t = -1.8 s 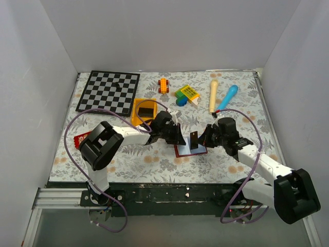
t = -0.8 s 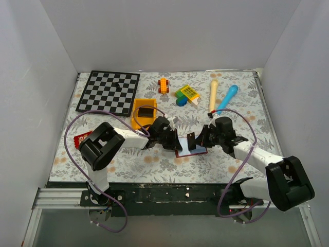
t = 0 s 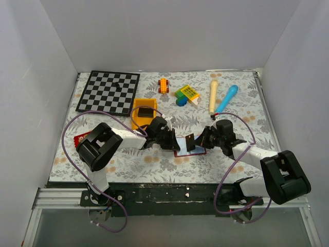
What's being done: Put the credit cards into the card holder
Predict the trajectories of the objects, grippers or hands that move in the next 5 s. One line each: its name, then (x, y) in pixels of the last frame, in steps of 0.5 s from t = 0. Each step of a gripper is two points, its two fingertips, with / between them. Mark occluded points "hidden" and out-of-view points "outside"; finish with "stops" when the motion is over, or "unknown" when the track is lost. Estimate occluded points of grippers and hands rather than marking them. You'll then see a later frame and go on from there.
black credit card: (190, 143) (189, 144) (188, 146) (186, 146) (186, 146) (186, 146) (186, 146) (185, 146) (184, 146) (183, 146) (180, 146)
robot's left gripper: (179, 149)/(179, 149) (178, 149)/(179, 149) (178, 149)/(179, 149) (178, 149)/(178, 149) (178, 149)/(178, 149) (178, 149)/(178, 149) (175, 148)/(176, 148) (172, 146)/(173, 146) (169, 147)/(172, 146) (171, 146)/(173, 146) (172, 146)/(173, 146)
robot's right gripper: (193, 142)/(193, 142) (193, 146)/(193, 146) (191, 147)/(191, 147) (189, 146)/(189, 146) (188, 147)/(190, 148) (196, 145)/(196, 145) (196, 144)/(196, 144) (194, 145)/(194, 145) (194, 145)/(194, 145) (190, 145)/(190, 145) (186, 146)/(186, 146)

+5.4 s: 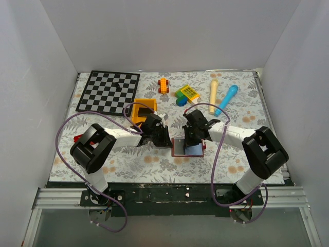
red card holder with clear sleeves: (187, 147) (188, 147) (188, 147) (188, 147) (188, 147) (188, 147) (187, 147) (186, 147) (184, 147) (181, 146) (179, 146)
black credit card: (179, 147) (180, 146) (180, 146) (180, 146) (180, 146) (180, 146) (179, 146) (177, 146) (176, 146) (173, 146) (172, 146)
robot's left gripper: (171, 146)/(173, 146) (170, 145)/(171, 145) (178, 132)/(180, 133) (180, 142)/(181, 142) (181, 143)/(182, 143) (180, 145)/(181, 145) (179, 147)/(180, 147) (179, 147)/(180, 147) (179, 148)/(179, 148) (175, 148)/(176, 148) (168, 148)/(169, 148)
robot's right gripper: (184, 146)/(184, 146) (189, 139)/(189, 139) (195, 145)/(198, 145) (194, 145)/(197, 146) (192, 145)/(195, 145) (193, 145)/(196, 145) (189, 145)/(192, 145) (185, 145)/(188, 146) (181, 144)/(184, 145) (179, 143)/(182, 144) (178, 142)/(181, 143)

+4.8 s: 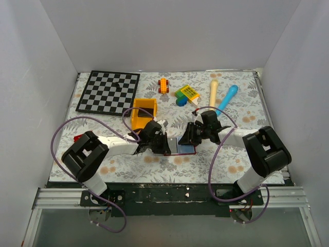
robot's left gripper: (170, 152)/(171, 152) (162, 143)/(163, 143) (163, 146)/(164, 146) stops
robot's right gripper: (178, 142)/(181, 143) (178, 143)/(181, 144) (175, 142)/(178, 143) (169, 143)/(172, 143) (165, 140)/(168, 140) (181, 140)/(184, 140) (186, 144)/(190, 144) (184, 143)/(188, 144) (179, 142)/(182, 142) (173, 142)/(176, 142) (169, 143)/(172, 143)

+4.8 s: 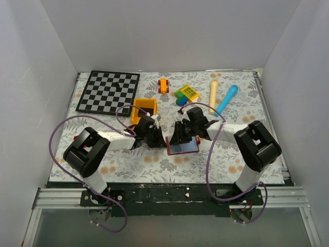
robot's left gripper: (166, 146)/(167, 146) (166, 146)/(167, 146) (166, 146)/(167, 146) (150, 124)/(153, 123) (115, 121)/(120, 117) (115, 125)/(121, 118) (117, 125)/(123, 118) stops
robot's right gripper: (170, 143)/(173, 143) (170, 140)/(174, 140) (183, 141)/(183, 141) (181, 129)/(185, 129) (151, 112)/(157, 106) (144, 120)/(147, 112) (142, 119)/(145, 107) (144, 123)/(147, 110) (146, 120)/(149, 109) (148, 115)/(149, 109) (148, 117)/(148, 114)

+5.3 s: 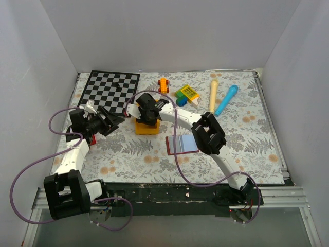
yellow plastic bin: (148, 117) (148, 128) (147, 135) (147, 135) (147, 135) (148, 133) (148, 133) (148, 133) (148, 133) stops
robot's right gripper: (149, 124)/(150, 121) (147, 140)/(148, 135) (146, 143)/(148, 133) (147, 141)/(150, 128) (147, 137)/(150, 124) (150, 134)/(153, 121) (146, 135)/(149, 123) (147, 139)/(151, 127) (149, 136)/(153, 123) (151, 131)/(153, 125) (152, 129)/(152, 129)

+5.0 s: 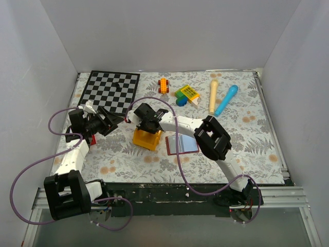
black credit card: hidden hidden hidden (154, 125) (154, 123) (155, 116) (157, 105) stops
robot's left gripper: (118, 126)/(123, 119) (118, 126)/(123, 119) (118, 126)/(123, 119) (118, 126)/(123, 119) (118, 126)/(123, 119) (118, 126)/(123, 119) (118, 124)/(124, 117) (132, 111)/(138, 108) (147, 109)/(151, 110) (156, 108)/(158, 109) (159, 106)/(159, 106)
robot's right gripper: (152, 129)/(152, 129) (151, 127)/(151, 127) (152, 125)/(152, 125) (153, 120)/(153, 120) (152, 119)/(152, 119) (152, 116)/(152, 116) (157, 100)/(157, 100) (160, 104)/(160, 104) (165, 99)/(165, 99) stops

